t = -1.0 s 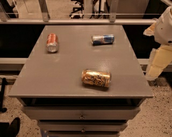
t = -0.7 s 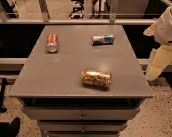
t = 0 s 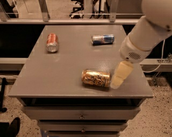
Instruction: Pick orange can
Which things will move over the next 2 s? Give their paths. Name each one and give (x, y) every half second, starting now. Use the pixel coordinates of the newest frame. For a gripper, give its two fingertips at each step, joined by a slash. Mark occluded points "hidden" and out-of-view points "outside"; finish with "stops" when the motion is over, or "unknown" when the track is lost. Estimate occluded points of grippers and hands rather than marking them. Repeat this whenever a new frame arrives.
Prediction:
orange-gold can: (96, 78) (96, 78) (96, 75) (99, 70) (103, 60)
robot gripper: (114, 86)/(121, 51) (94, 89)/(103, 63) (87, 86)/(95, 70) (91, 77)/(98, 64) (94, 66)/(102, 53)

